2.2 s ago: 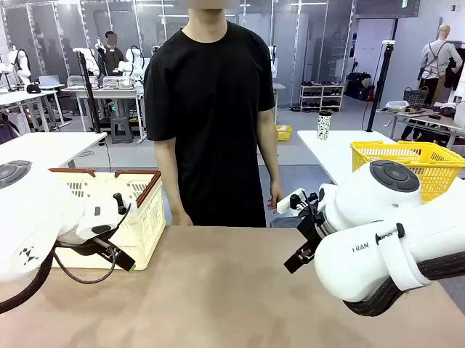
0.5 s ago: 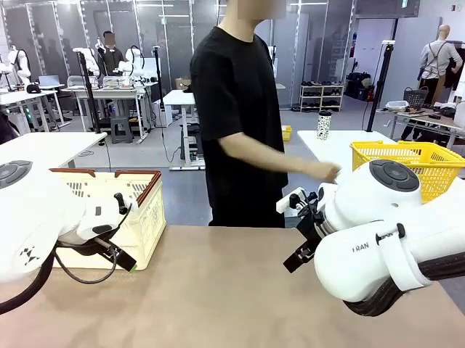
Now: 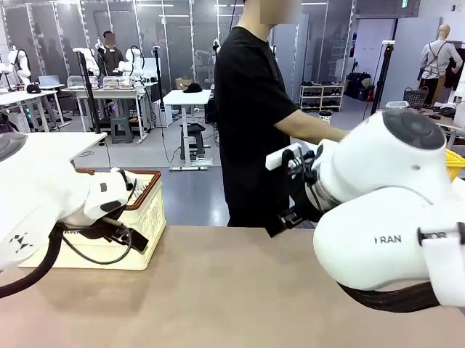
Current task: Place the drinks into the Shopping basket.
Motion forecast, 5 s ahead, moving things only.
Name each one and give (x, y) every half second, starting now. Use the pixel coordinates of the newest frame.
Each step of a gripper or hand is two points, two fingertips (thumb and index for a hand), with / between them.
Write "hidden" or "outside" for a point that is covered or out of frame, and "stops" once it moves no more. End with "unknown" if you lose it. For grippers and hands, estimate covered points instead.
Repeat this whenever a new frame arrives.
green soda can: hidden hidden hidden hidden hidden (282, 144) (247, 201) (234, 257) (233, 271) stops
hand on the left: (365, 138)/(373, 146) outside outside outside outside (284, 139)/(286, 143) (244, 189)/(246, 202) (229, 235)/(230, 258) (235, 237)/(235, 256) (246, 210)/(251, 217) (242, 217)/(240, 225)
hand on the right: outside outside outside outside outside (294, 151)/(293, 164) (276, 195)/(280, 204) (267, 190)/(268, 199) (273, 187)/(274, 195) (287, 189)/(288, 196) (292, 189)/(294, 197)
robot's left gripper: (143, 251)/(115, 238) (156, 231)/(120, 225) (151, 235)/(114, 229) (102, 235)/(63, 233) (79, 252)/(39, 250) (77, 253)/(37, 250) (77, 252)/(37, 250) (77, 252)/(37, 250) (77, 252)/(37, 250) (82, 252)/(43, 249) (126, 240)/(93, 233)
robot's right gripper: (302, 217)/(272, 233) (307, 206)/(269, 217) (313, 205)/(276, 217) (356, 212)/(320, 223) (370, 231)/(334, 240) stops

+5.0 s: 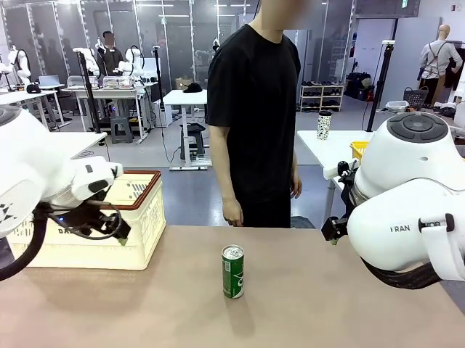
hand on the left: (242, 217)/(240, 225) (234, 220)/(232, 227) (217, 218)/(214, 226) (205, 218)/(200, 226) (195, 218)/(191, 226) (195, 217)/(192, 225) (200, 217)/(196, 225) (206, 218)/(202, 226) stops
hand on the right: (292, 189)/(294, 197) (364, 137)/(372, 138) (364, 152)/(375, 153) stops
robot's left gripper: (126, 240)/(93, 233) (173, 227)/(143, 220) (174, 228)/(144, 220) (201, 230)/(171, 222) (235, 236)/(203, 230) (247, 243)/(215, 237) (251, 254)/(218, 246) (251, 258)/(218, 250) (250, 264)/(219, 255) (242, 267)/(226, 262) (244, 268)/(225, 262)

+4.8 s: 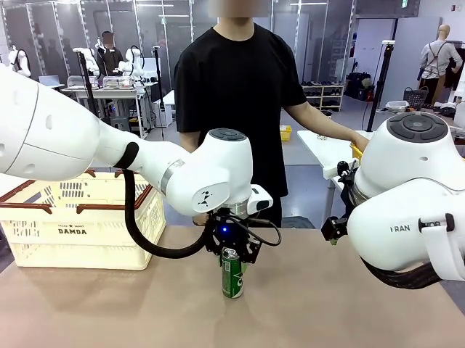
green soda can: (232, 271) (231, 263) (211, 224) (176, 173) (146, 155) (147, 158) (115, 153) (63, 148) (59, 157) (55, 167) (53, 178)
green and white soda can: hidden hidden (380, 133) (347, 117) (294, 135) (268, 145) (263, 146) (256, 144) (248, 143) (241, 142) (235, 141)
hand on the left: (207, 219)/(203, 227) (205, 218)/(201, 226) (214, 215)/(211, 224) (255, 185)/(256, 195) (275, 146)/(278, 151) (264, 146)/(270, 151) (259, 147)/(265, 153) (251, 141)/(259, 151) (244, 141)/(252, 150) (236, 140)/(244, 149) (231, 140)/(239, 149)
hand on the right: (364, 152)/(375, 153) (364, 152)/(375, 153) (372, 135)/(382, 127) (344, 106)/(362, 104) (296, 120)/(315, 124) (274, 129)/(289, 138) (270, 130)/(285, 142) (265, 129)/(276, 142) (257, 128)/(266, 141) (248, 127)/(256, 141) (242, 126)/(249, 140)
robot's left gripper: (237, 266)/(232, 265) (244, 264)/(224, 257) (224, 219)/(203, 212) (190, 168)/(167, 163) (153, 147)/(128, 142) (160, 153)/(136, 148) (126, 148)/(101, 144) (75, 143)/(51, 143) (68, 155)/(46, 158) (62, 168)/(40, 171) (62, 171)/(40, 174)

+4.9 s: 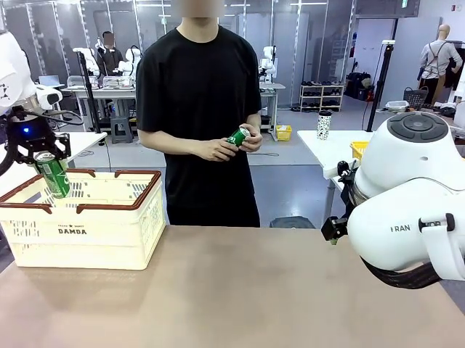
green soda can: (52, 175) (54, 191) (58, 205) (63, 214) (66, 218) (69, 223) stops
green and white soda can: (235, 141) (238, 142) (243, 144) (251, 146) (264, 146) (277, 146) (291, 146) (301, 158) (316, 189) (353, 259) (366, 281)
hand on the left: (230, 140)/(238, 149) (234, 143)/(242, 151) (239, 145)/(246, 153) (247, 146)/(255, 153) (260, 146)/(268, 153) (273, 145)/(281, 152) (288, 145)/(295, 151) (297, 155)/(305, 164) (311, 183)/(319, 196) (346, 248)/(355, 267) (347, 261)/(355, 282)
hand on the right: (241, 126)/(248, 140) (244, 128)/(251, 140) (247, 129)/(254, 140) (254, 130)/(261, 140) (266, 130)/(276, 139) (278, 130)/(290, 139) (293, 130)/(304, 140) (295, 162)/(301, 172) (288, 192)/(289, 202) outside outside
robot's left gripper: (63, 168)/(41, 172) (62, 185)/(42, 187) (66, 199)/(48, 200) (71, 210)/(54, 211) (76, 220)/(60, 220) (79, 219)/(59, 219) (77, 212)/(50, 212) (77, 210)/(50, 210) (77, 210)/(50, 210) (82, 196)/(55, 195) (77, 177)/(49, 172)

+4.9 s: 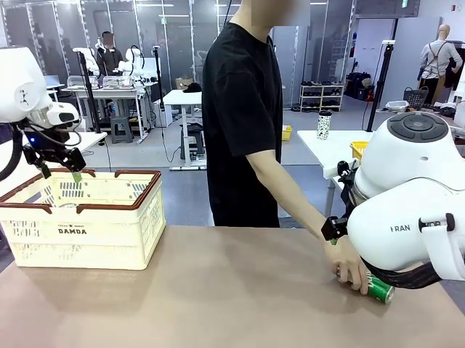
green and white soda can: (366, 281) (366, 281) (366, 281) (366, 281) (366, 281) (366, 281) (366, 281) (366, 281) (368, 278) (366, 277) (363, 257)
blue drink can: hidden hidden hidden hidden hidden (358, 135) (303, 131) (268, 139) (246, 141) (238, 138) (240, 138)
hand on the left: (356, 269)/(365, 292) (309, 230)/(314, 243) (275, 204)/(278, 212) (263, 201)/(266, 208) (253, 200)/(256, 206) (262, 177)/(264, 184) (273, 147)/(278, 153) (262, 137)/(270, 146) (242, 137)/(251, 151) (230, 136)/(239, 151) (233, 136)/(245, 148)
hand on the right: outside outside (337, 153)/(345, 156) (378, 153)/(390, 152) (384, 153)/(397, 147) (353, 126)/(367, 122) (304, 120)/(316, 127) (273, 127)/(286, 139) (253, 128)/(265, 141) (243, 127)/(255, 140) (244, 127)/(256, 140)
robot's right gripper: (369, 231)/(333, 240) (369, 231)/(333, 240) (369, 231)/(334, 241) (381, 228)/(356, 246) (378, 242)/(360, 260) (376, 259)/(361, 277) (376, 267)/(363, 287) (371, 275)/(360, 291) (369, 278)/(363, 287) (369, 275)/(360, 286) (368, 256)/(355, 265)

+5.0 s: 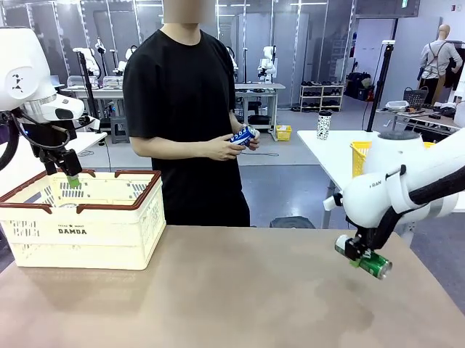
green and white soda can: (363, 257) (341, 233) (304, 231) (274, 248) (252, 261) (245, 268) (246, 269) (248, 268) (251, 266) stops
blue drink can: (240, 138) (251, 141) (267, 141) (281, 143) (294, 145) (301, 145) (298, 146) (288, 146) (279, 147) stops
hand on the left: (233, 136)/(245, 148) (243, 139)/(254, 150) (259, 139)/(270, 150) (273, 141)/(283, 151) (286, 143)/(296, 152) (294, 144)/(304, 153) (291, 145)/(301, 153) (280, 144)/(290, 154) (273, 146)/(282, 154) stops
hand on the right: (244, 127)/(256, 140) (256, 128)/(268, 141) (273, 128)/(283, 138) (284, 130)/(296, 141) (296, 131)/(309, 142) (306, 131)/(318, 142) (302, 131)/(314, 142) (291, 132)/(303, 142) (282, 131)/(294, 141) (278, 130)/(289, 140) (279, 130)/(290, 140)
robot's right gripper: (368, 256)/(355, 265) (346, 231)/(331, 240) (312, 228)/(297, 238) (275, 243)/(260, 252) (256, 260)/(241, 269) (251, 267)/(237, 276) (256, 264)/(234, 278) (260, 249)/(237, 265) (279, 231)/(256, 250) (329, 230)/(308, 251) (365, 245)/(345, 266)

